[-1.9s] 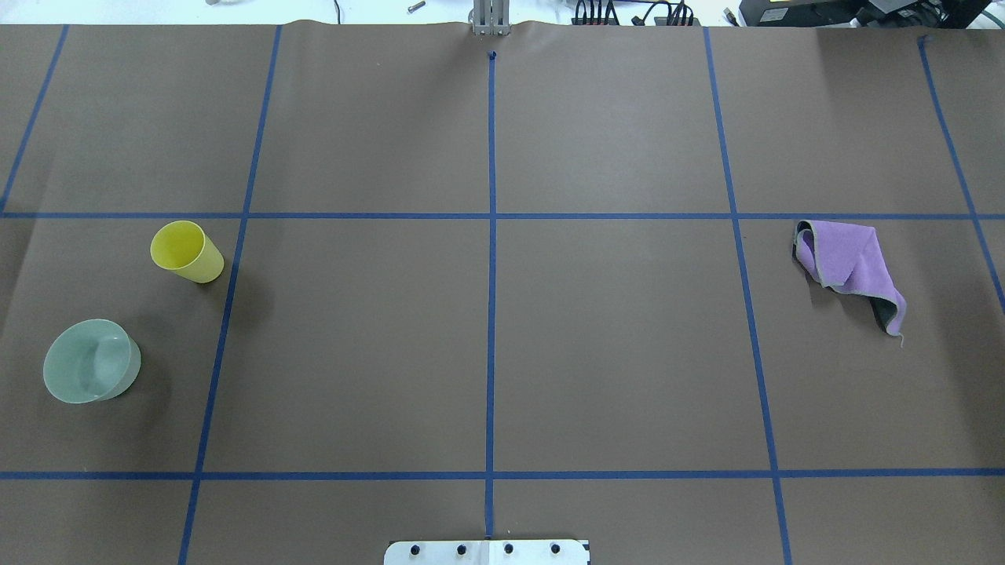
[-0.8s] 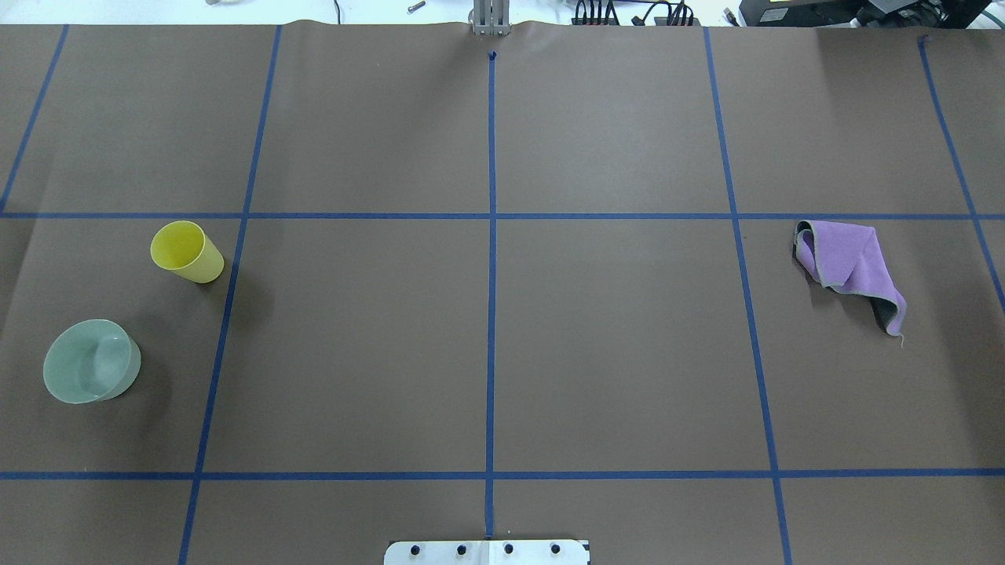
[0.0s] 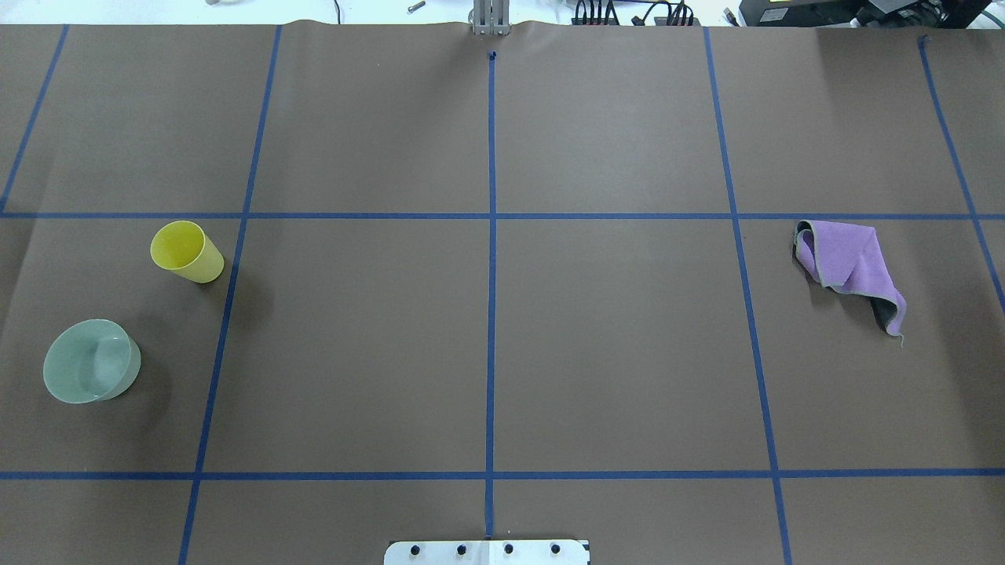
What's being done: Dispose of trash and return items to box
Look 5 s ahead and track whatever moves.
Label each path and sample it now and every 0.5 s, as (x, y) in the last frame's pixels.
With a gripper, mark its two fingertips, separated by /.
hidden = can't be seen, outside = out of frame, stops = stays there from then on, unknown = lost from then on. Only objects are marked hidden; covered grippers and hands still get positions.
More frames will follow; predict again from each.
pale green bowl: (91, 361) (91, 361) (91, 361) (91, 361) (91, 361) (91, 361) (91, 361) (91, 361) (81, 354) (69, 347) (35, 322)
robot's left gripper: outside outside outside outside outside/(0, 212) (18, 283)/(74, 273) (13, 317)/(68, 308) (40, 336)/(91, 329) (68, 340)/(79, 339) (51, 331)/(53, 331) outside
robot's right gripper: outside outside outside outside outside outside outside outside outside (988, 230)/outside (935, 232)/(992, 223)

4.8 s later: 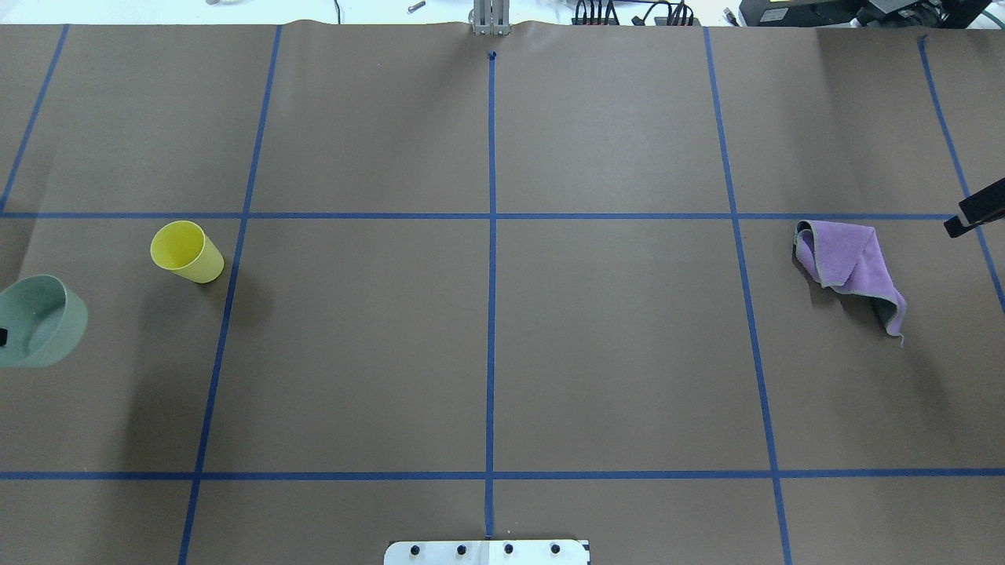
robot's left gripper: (16, 305)/(18, 305) outside outside outside outside outside outside outside outside outside outside
robot's right gripper: (953, 231)/outside (924, 227)/(980, 218) (894, 218)/(952, 212) (859, 216)/(916, 212) (831, 226)/(887, 224) (827, 229)/(884, 225) (828, 229)/(885, 224) (832, 227)/(890, 222) (835, 230)/(892, 226) (824, 237)/(878, 231) (825, 241)/(874, 236)

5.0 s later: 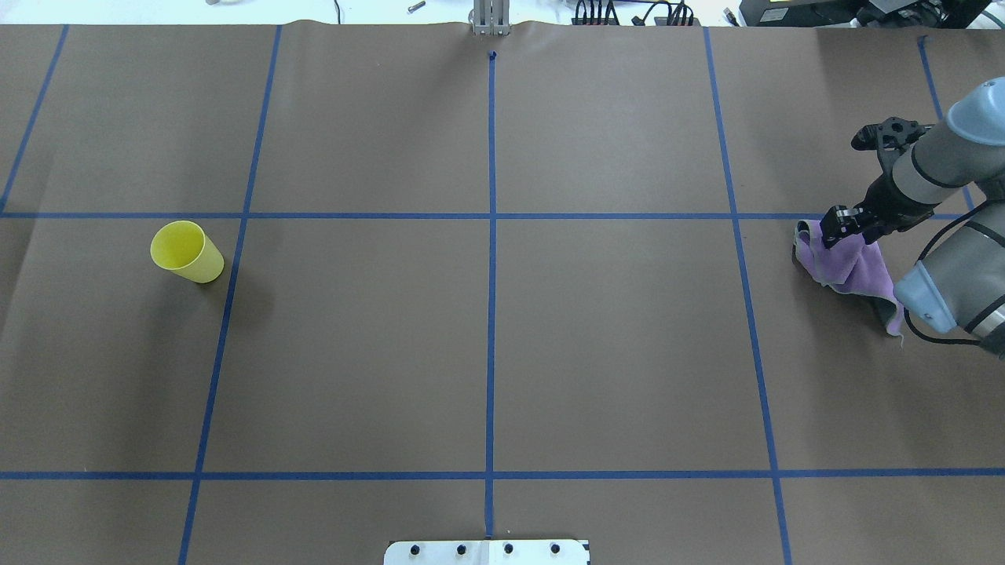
yellow cup: (187, 251) (187, 251) (187, 251) (187, 251) (187, 251) (187, 251) (187, 251) (190, 253) (150, 218) (75, 166) hidden
purple cloth: (851, 268) (850, 258) (853, 243) (886, 191) (961, 175) (997, 176) (999, 169) hidden hidden hidden hidden
robot's left gripper: outside outside outside outside/(46, 125) (88, 193)/(143, 169) (129, 224)/(184, 203) (165, 232)/(198, 219) (177, 234)/(179, 234) (138, 206)/(140, 205) (59, 148)/(61, 147) outside
robot's right gripper: (827, 242)/(872, 237) (845, 239)/(847, 239) (859, 209)/(861, 209) (917, 170)/(919, 170) outside outside outside outside outside outside outside

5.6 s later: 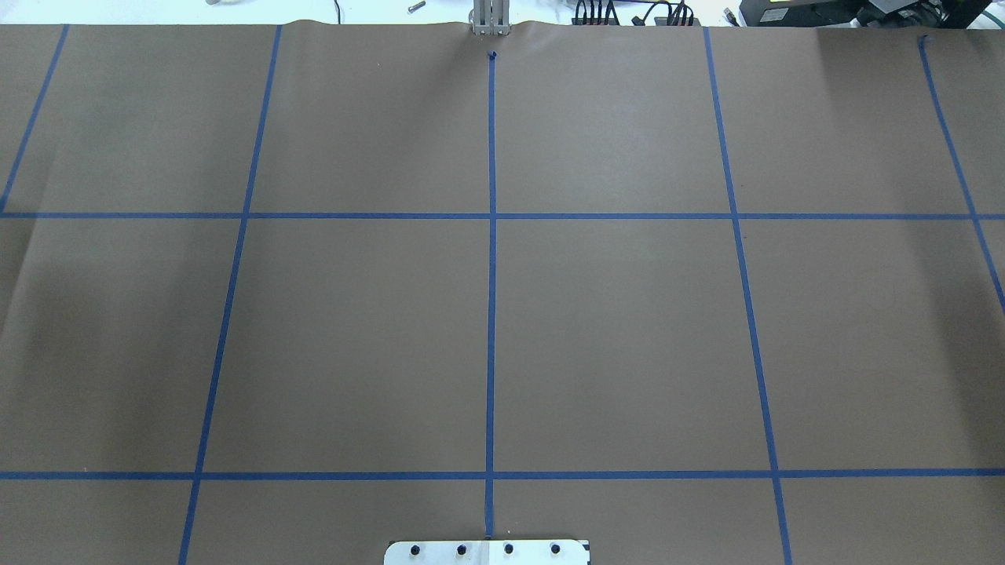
robot's right gripper: outside outside outside outside (1002, 207)/outside (1003, 206)/outside outside outside outside outside outside

